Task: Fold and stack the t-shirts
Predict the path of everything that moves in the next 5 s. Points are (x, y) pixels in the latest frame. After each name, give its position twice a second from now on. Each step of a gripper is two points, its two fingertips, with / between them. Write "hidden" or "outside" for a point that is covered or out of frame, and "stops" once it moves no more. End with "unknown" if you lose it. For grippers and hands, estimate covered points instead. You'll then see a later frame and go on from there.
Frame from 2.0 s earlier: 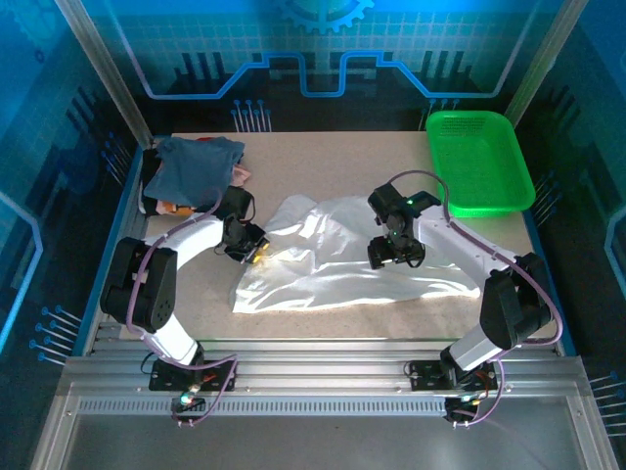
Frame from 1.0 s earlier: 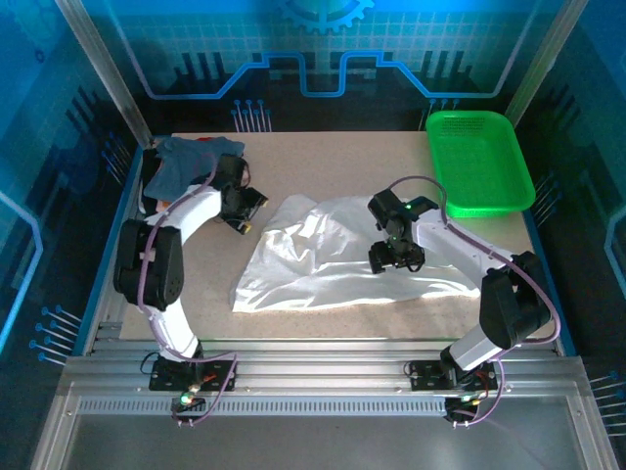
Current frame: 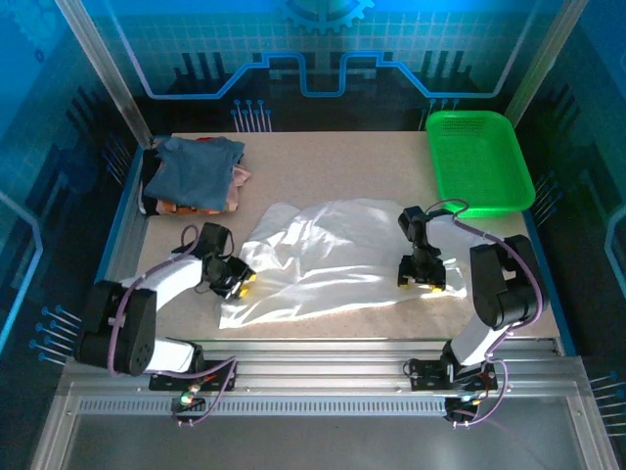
white satin t-shirt: (339, 260) (335, 263) (335, 263) (335, 263) (335, 263) (333, 262) (337, 268) (343, 274) (347, 276) stops
robot's left gripper: (246, 289)/(252, 280) (248, 224)/(264, 201) (252, 209)/(266, 200) (258, 219)/(269, 211) (276, 215)/(277, 215) (255, 204)/(255, 204) (273, 234)/(273, 234) (272, 303)/(282, 302) (290, 255)/(312, 251) (300, 262)/(318, 263) (308, 266)/(321, 267)
robot's right gripper: (408, 287)/(432, 289) (397, 260)/(423, 260) (366, 227)/(391, 229) (348, 244)/(372, 246) (351, 250)/(372, 253) (352, 250)/(373, 253) (353, 250)/(374, 253) (358, 251)/(379, 255) (363, 253)/(385, 257) stops

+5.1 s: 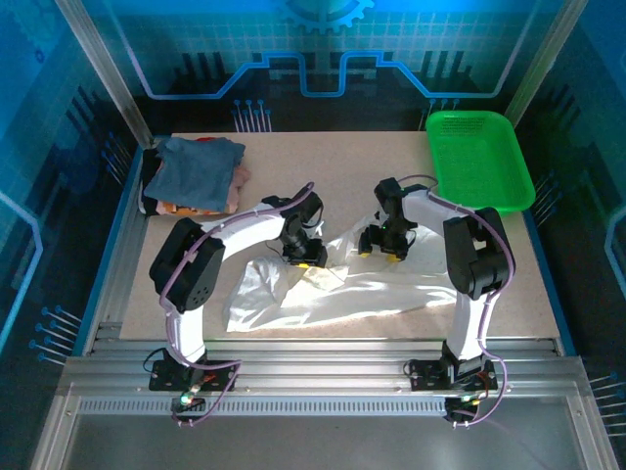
white satin t-shirt: (348, 275) (349, 275) (349, 270) (346, 263) (344, 263) stops
robot's left gripper: (311, 267)/(321, 267) (315, 264)/(315, 264) (271, 194)/(272, 194) (241, 173)/(241, 173) (222, 175)/(223, 175) (226, 181)/(226, 181) (226, 184)/(226, 184) stops
robot's right gripper: (365, 256)/(387, 260) (366, 256)/(388, 260) (368, 259)/(391, 264) (406, 237)/(430, 246) (415, 222)/(437, 228) (410, 209)/(426, 213) (414, 217)/(427, 220) (422, 219)/(423, 219) (432, 199)/(432, 199) (414, 201)/(414, 201) (403, 227)/(418, 229)

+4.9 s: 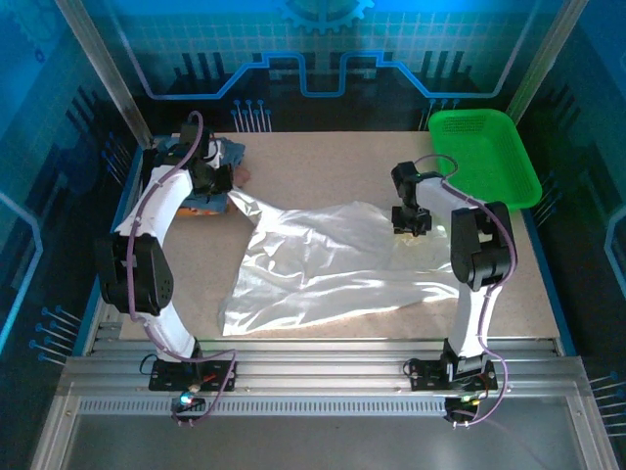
white satin t-shirt: (340, 261) (340, 261) (340, 261) (340, 261) (340, 260) (341, 255) (344, 247) (345, 248) (343, 249) (341, 244) (340, 239)
robot's left gripper: (226, 186)/(227, 186) (226, 186)/(227, 186) (226, 188)/(226, 187) (226, 189)/(226, 189) (226, 189)/(226, 189) (225, 182)/(226, 182) (227, 174)/(228, 174) (232, 183)/(232, 183) (216, 185)/(216, 185) (213, 148)/(213, 148) (224, 159)/(224, 159)
robot's right gripper: (403, 232)/(414, 233) (418, 203)/(432, 207) (410, 225)/(422, 228) (409, 229)/(421, 231) (418, 223)/(419, 223) (430, 190)/(430, 190) (428, 178)/(429, 178) (431, 191)/(431, 191) (445, 202)/(446, 202) (444, 193)/(444, 193) (443, 195)/(443, 195)

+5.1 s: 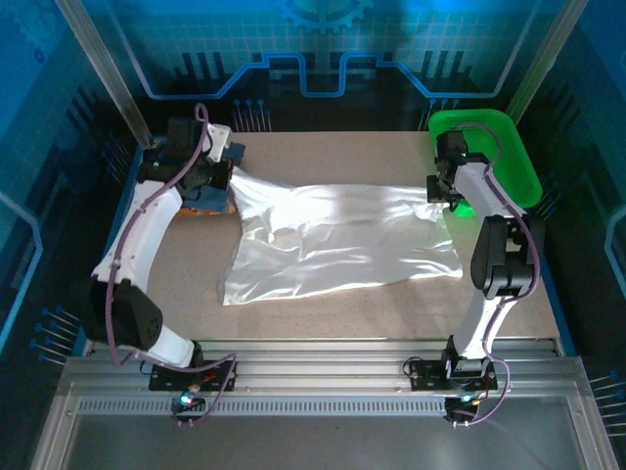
white satin t-shirt: (339, 238) (341, 253) (344, 259) (345, 260) (345, 260) (345, 260) (345, 260) (347, 261) (353, 259) stops
robot's left gripper: (226, 169)/(226, 169) (227, 223)/(227, 223) (236, 256)/(236, 256) (250, 271)/(250, 271) (248, 275)/(258, 277) (242, 203)/(267, 201) (251, 211)/(270, 212) (255, 228)/(265, 230) (236, 221)/(237, 221) (219, 205)/(230, 201) (272, 217)/(287, 215)
robot's right gripper: (444, 197)/(444, 197) (446, 212)/(446, 212) (452, 224)/(453, 224) (453, 238)/(453, 238) (444, 251)/(466, 255) (402, 221)/(436, 228) (382, 237)/(407, 240) (388, 240)/(410, 243) (401, 242)/(411, 244) (405, 243)/(418, 246) (394, 230)/(419, 235)

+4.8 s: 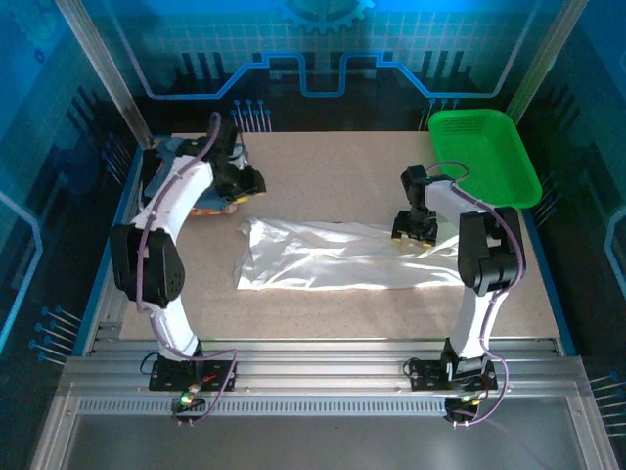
white satin t-shirt: (356, 256) (356, 256) (356, 256) (356, 256) (356, 256) (356, 257) (356, 257) (356, 257) (357, 257) (355, 257) (344, 258)
robot's left gripper: (247, 198)/(261, 193) (289, 235)/(303, 235) (289, 241)/(299, 241) (296, 247)/(297, 247) (308, 271)/(311, 272) (307, 255)/(328, 260) (266, 272)/(283, 267) (267, 276)/(279, 271) (267, 276)/(279, 272) (262, 275)/(274, 271) (258, 274)/(271, 270)
robot's right gripper: (400, 239)/(422, 244) (383, 231)/(411, 235) (380, 230)/(408, 231) (381, 230)/(409, 231) (386, 230)/(414, 231) (388, 230)/(417, 232) (327, 253)/(345, 254) (310, 276)/(324, 277) (310, 277)/(317, 277) (327, 283)/(327, 283) (333, 266)/(347, 268)

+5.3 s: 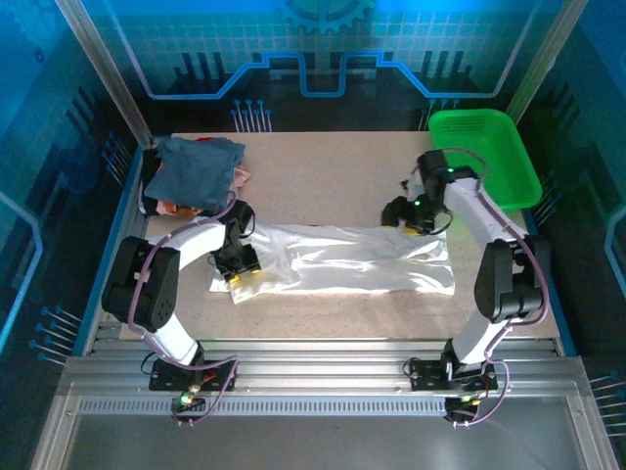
white satin t-shirt: (332, 260) (331, 260) (331, 260) (331, 260) (331, 260) (327, 261) (320, 262) stops
robot's left gripper: (239, 277)/(253, 272) (249, 247)/(267, 240) (285, 229)/(302, 223) (333, 234)/(349, 230) (334, 249)/(350, 247) (322, 257)/(337, 255) (312, 259)/(327, 256) stops
robot's right gripper: (384, 226)/(402, 232) (410, 236)/(425, 242) (422, 238)/(442, 246) (435, 253)/(445, 271) (444, 247)/(447, 265) (444, 253)/(445, 258) (442, 245)/(444, 250) (426, 262)/(426, 263) (434, 252)/(434, 252) (430, 248)/(430, 248) (428, 268)/(442, 278)

